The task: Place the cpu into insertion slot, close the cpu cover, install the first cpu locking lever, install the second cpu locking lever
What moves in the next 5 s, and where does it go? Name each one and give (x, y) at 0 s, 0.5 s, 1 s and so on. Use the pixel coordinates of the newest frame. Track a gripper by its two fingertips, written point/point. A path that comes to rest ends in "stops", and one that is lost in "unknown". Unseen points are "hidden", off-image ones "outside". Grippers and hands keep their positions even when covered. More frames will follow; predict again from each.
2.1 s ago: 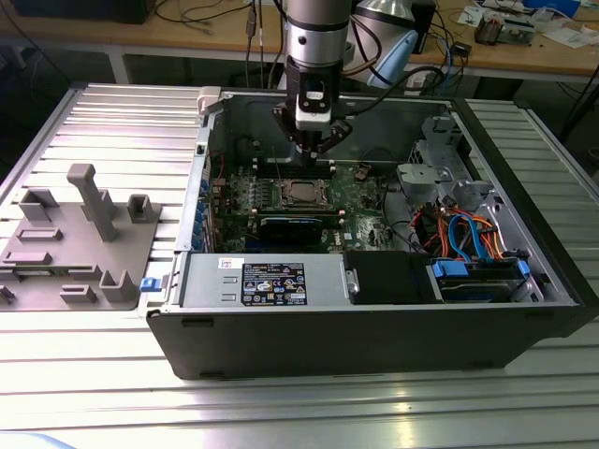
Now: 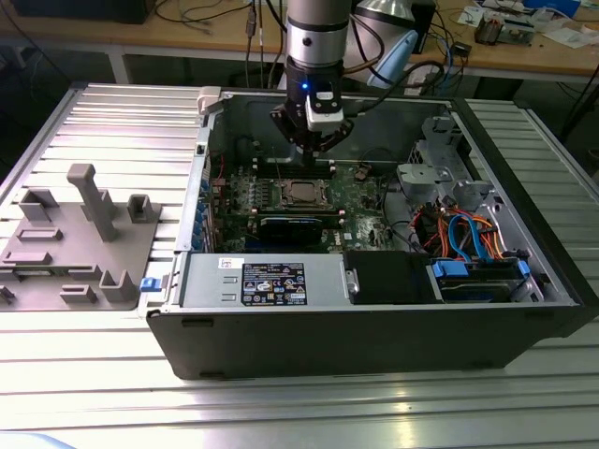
gripper: (309, 166)/(308, 166) (309, 166)/(309, 166) (309, 166)/(309, 166) (309, 165)/(309, 165) (309, 165)/(309, 165) (309, 165)/(309, 165) (309, 165)/(309, 165) (309, 165)/(308, 165) (299, 166)/(299, 166) (289, 166)/(289, 166) (277, 166)/(276, 166)

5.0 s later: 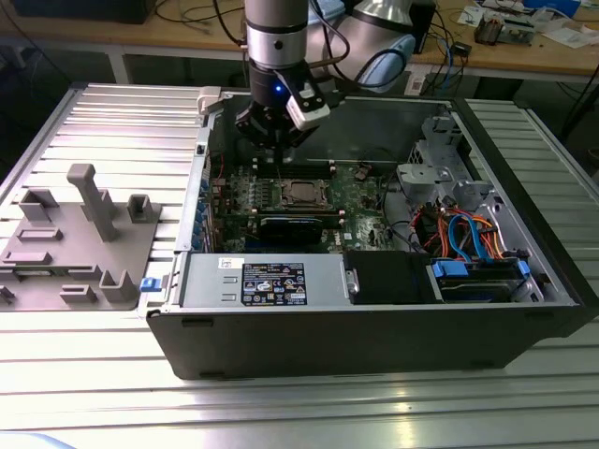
gripper: (277, 166)/(276, 166) (271, 166)/(270, 166) (269, 164)/(268, 164) (268, 163)/(268, 163) (268, 161)/(268, 161) (268, 161)/(268, 161) (267, 159)/(267, 159) (267, 157)/(267, 157) (271, 157)/(271, 157) (274, 157)/(274, 157) (278, 157)/(278, 157)

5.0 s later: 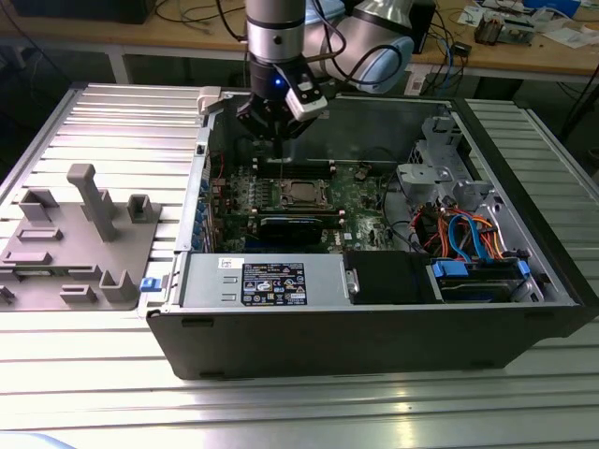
metal CPU locking lever: (282, 164) (294, 170) (299, 172) stops
gripper: (278, 157)/(278, 157) (281, 157)/(280, 157) (282, 157)/(282, 157) (282, 157)/(282, 157) (283, 157)/(282, 157) (283, 158)/(283, 158) (285, 160)/(285, 160) (290, 161)/(290, 161) (294, 163)/(294, 163) (298, 165)/(298, 165) (300, 165)/(299, 165)

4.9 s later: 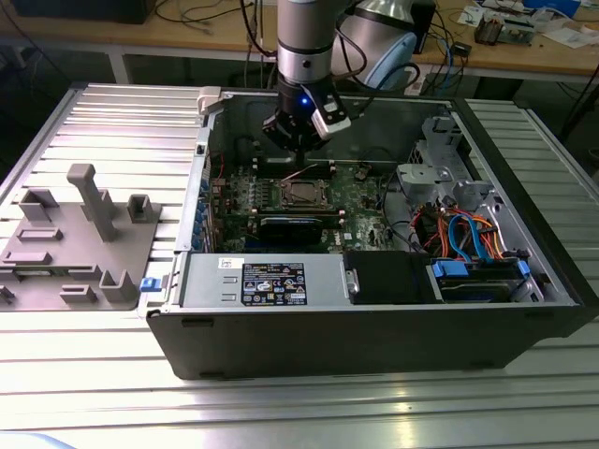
gripper: (299, 165)/(299, 165) (301, 166)/(301, 166) (303, 166)/(303, 166) (305, 167)/(305, 167) (307, 167)/(306, 167) (308, 169)/(307, 169) (309, 170)/(308, 170) (309, 171)/(308, 171) stops

